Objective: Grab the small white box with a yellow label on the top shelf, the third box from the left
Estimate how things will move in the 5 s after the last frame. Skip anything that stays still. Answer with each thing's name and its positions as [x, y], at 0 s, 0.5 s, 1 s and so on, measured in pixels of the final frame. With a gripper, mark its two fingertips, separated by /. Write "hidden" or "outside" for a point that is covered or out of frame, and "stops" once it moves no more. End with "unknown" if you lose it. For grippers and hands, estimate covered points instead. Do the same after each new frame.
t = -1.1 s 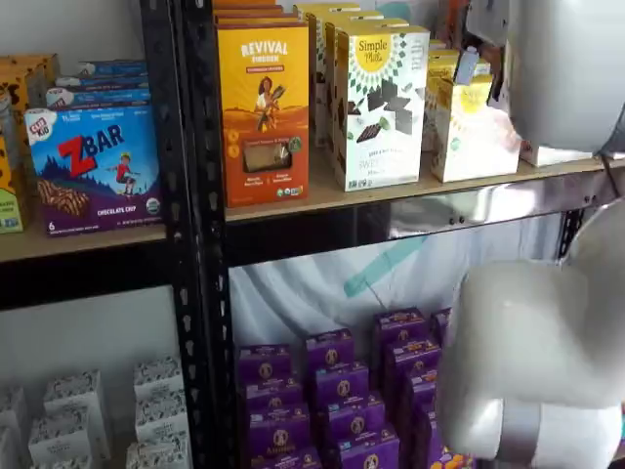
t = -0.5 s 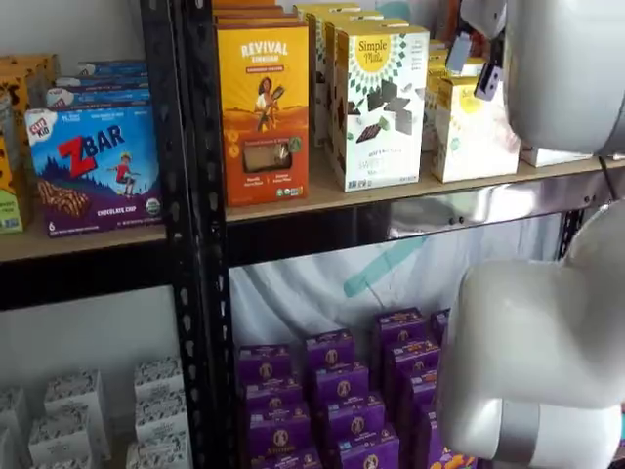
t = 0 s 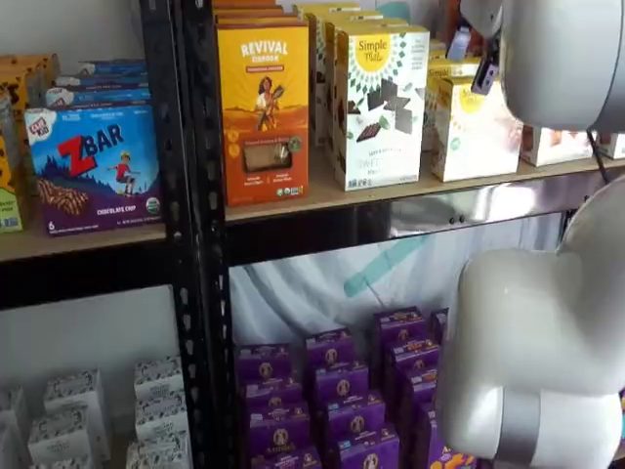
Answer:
small white box with yellow label: [476, 129] [476, 129] [476, 129] [476, 129] [478, 129] [479, 129] [480, 129] [484, 131] [493, 134] [503, 151] [507, 174]
robot gripper: [453, 61]/[478, 93] [456, 73]/[481, 106] [459, 85]/[484, 120] [462, 96]/[484, 128] [466, 105]/[481, 127] [469, 111]/[478, 126] [470, 111]/[478, 124] [473, 112]/[481, 125] [482, 113]/[491, 127] [494, 129]/[503, 144] [497, 151]/[506, 167]

